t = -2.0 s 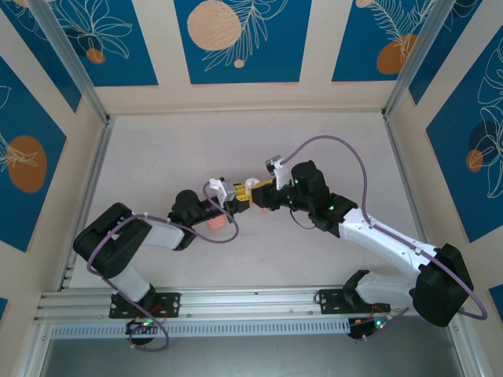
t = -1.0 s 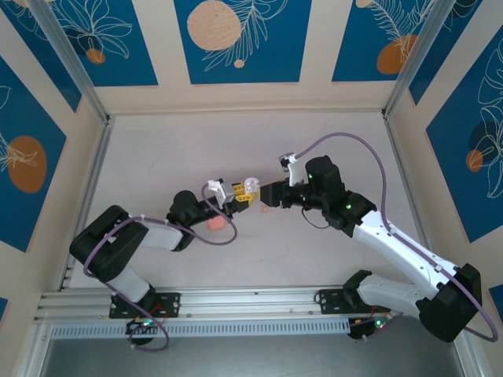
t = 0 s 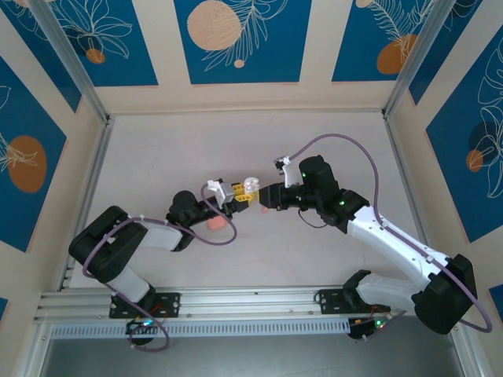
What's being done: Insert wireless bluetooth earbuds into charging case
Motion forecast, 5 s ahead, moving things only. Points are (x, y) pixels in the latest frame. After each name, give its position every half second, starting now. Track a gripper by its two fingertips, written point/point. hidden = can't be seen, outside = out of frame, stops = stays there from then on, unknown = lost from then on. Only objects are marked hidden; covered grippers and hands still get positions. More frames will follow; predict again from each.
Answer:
white round charging case: (251, 186) (251, 186) (250, 186) (250, 186) (250, 186) (251, 189) (252, 194) (254, 196) (254, 198) stops
robot's left gripper: (252, 188)/(254, 192) (252, 189)/(254, 193) (252, 189)/(254, 193) (251, 189)/(253, 193) (251, 189)/(253, 193) (251, 191)/(253, 195) (253, 198)/(254, 202) stops
robot's right gripper: (261, 187)/(267, 187) (261, 187)/(266, 186) (261, 187)/(265, 187) (263, 185)/(267, 185) (264, 184)/(268, 183) (272, 176)/(281, 173) (272, 192)/(283, 173) (268, 207)/(273, 185) (258, 206)/(259, 186) (263, 208)/(262, 191) (261, 203)/(262, 189)

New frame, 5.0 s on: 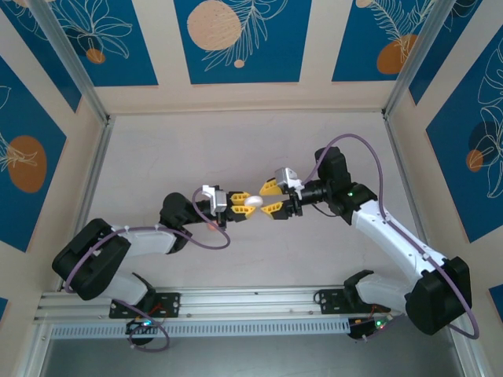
white round charging case: (253, 202) (253, 202) (252, 202) (267, 194) (281, 190) (294, 197) (298, 199) (303, 201) stops
robot's left gripper: (254, 200)/(255, 205) (255, 201)/(255, 205) (254, 200)/(255, 206) (251, 192)/(256, 211) (242, 187)/(253, 203) (236, 190)/(249, 203) (234, 192)/(247, 204) (233, 192)/(246, 204) (232, 191)/(246, 203) (227, 183)/(243, 193) (219, 183)/(236, 185)
robot's right gripper: (261, 203)/(262, 189) (259, 202)/(259, 193) (258, 199)/(258, 195) (269, 192)/(269, 189) (292, 189)/(293, 187) (302, 198)/(304, 197) (309, 201)/(311, 201) (311, 202)/(314, 202) (312, 203)/(319, 201) (312, 197)/(321, 195) (300, 177)/(310, 175)

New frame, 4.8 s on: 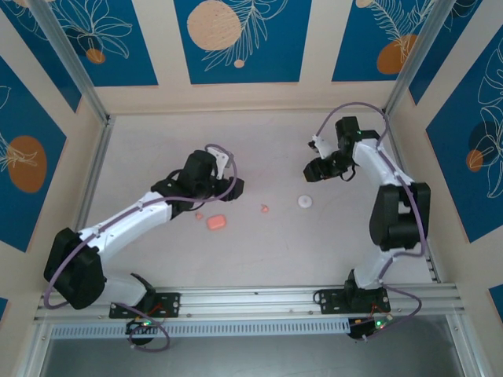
pink charging case: (216, 222) (216, 222) (216, 222) (216, 222) (216, 222) (216, 222) (217, 222) (218, 222) (222, 214) (227, 203) (232, 193)
robot's left gripper: (224, 178)/(241, 183) (215, 193)/(232, 193) (210, 211)/(234, 205) (203, 223)/(226, 218) (206, 227)/(230, 221) (209, 228)/(231, 221) (207, 228)/(227, 221) (211, 227)/(227, 222) (211, 225)/(225, 221) (213, 207)/(228, 206) (226, 194)/(237, 201)
robot's right gripper: (311, 178)/(320, 176) (292, 180)/(302, 180) (284, 185)/(293, 182) (282, 187)/(291, 184) (282, 190)/(290, 187) (282, 193)/(290, 190) (280, 191)/(288, 188) (278, 190)/(287, 187) (282, 186)/(291, 183) (287, 173)/(296, 171) (288, 175)/(297, 175)

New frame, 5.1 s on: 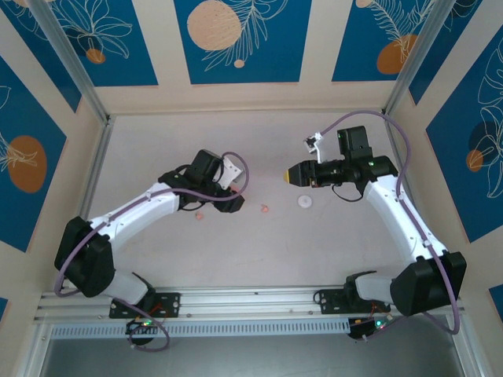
pink charging case: (233, 191) (239, 193) (246, 194) (249, 196) (250, 196) (251, 196) (256, 197) (261, 199) (266, 201) (261, 211) (261, 211)
robot's left gripper: (230, 193)/(241, 201) (244, 189)/(251, 202) (248, 190)/(254, 203) (248, 190)/(254, 204) (248, 189)/(254, 203) (249, 188)/(255, 202) (247, 186)/(256, 203) (243, 180)/(252, 204) (251, 190)/(251, 212) (255, 200)/(253, 216) (258, 209)/(256, 221)
robot's right gripper: (288, 174)/(297, 175) (279, 176)/(288, 179) (261, 188)/(269, 191) (253, 193)/(261, 196) (252, 193)/(259, 195) (251, 194)/(257, 196) (253, 194)/(256, 194) (269, 191)/(272, 189) (272, 205)/(272, 200) (267, 216)/(266, 211) (265, 215)/(264, 210)

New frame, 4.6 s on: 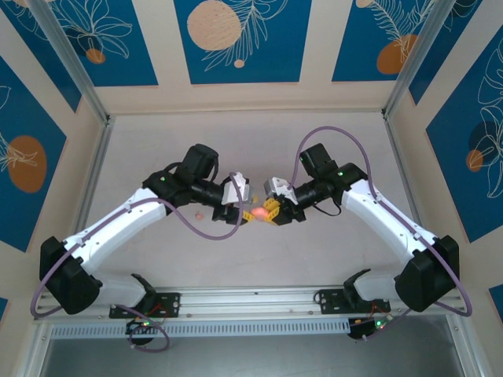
pink charging case: (260, 213) (261, 210) (261, 208) (263, 205) (264, 202) (265, 202) (267, 205) (266, 205) stops
robot's left gripper: (256, 202)/(254, 217) (258, 210)/(256, 220) (256, 210)/(256, 215) (260, 202)/(260, 207) (262, 199)/(263, 204) (262, 200)/(263, 205) (261, 202)/(261, 214) (261, 205)/(261, 211) (262, 203)/(262, 211) (262, 204)/(262, 209) (261, 202)/(261, 207)
robot's right gripper: (267, 216)/(266, 211) (265, 215)/(264, 210) (277, 213)/(279, 195) (276, 206)/(278, 189) (271, 205)/(271, 192) (269, 200)/(269, 195) (272, 205)/(272, 199) (271, 205)/(271, 200) (271, 205)/(271, 200) (270, 206)/(270, 195) (273, 196)/(273, 185)

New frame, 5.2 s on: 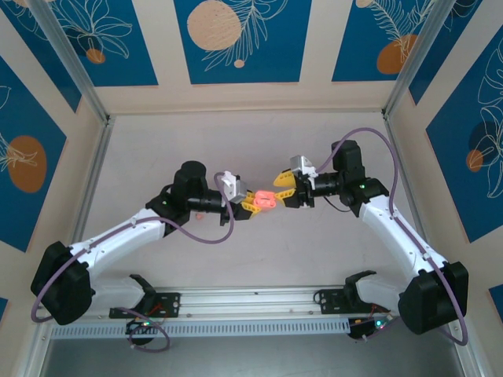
pink charging case: (265, 200) (247, 194) (233, 188) (226, 188) (225, 190) stops
pink earbud: (265, 209) (265, 209) (265, 209) (265, 209) (265, 209) (265, 210) (265, 212) (267, 219) (266, 218) stops
robot's left gripper: (261, 204)/(261, 208) (247, 200)/(248, 204) (229, 189)/(231, 192) (222, 192)/(225, 195) (221, 196)/(223, 199) stops
robot's right gripper: (275, 191)/(276, 180) (276, 188)/(279, 176) (275, 179)/(284, 174) (269, 184)/(280, 184) (260, 200)/(271, 200) (257, 204)/(267, 203) (253, 212)/(262, 210) (257, 214)/(266, 211) (269, 220)/(282, 223) (265, 219)/(277, 222) (260, 209)/(271, 211)

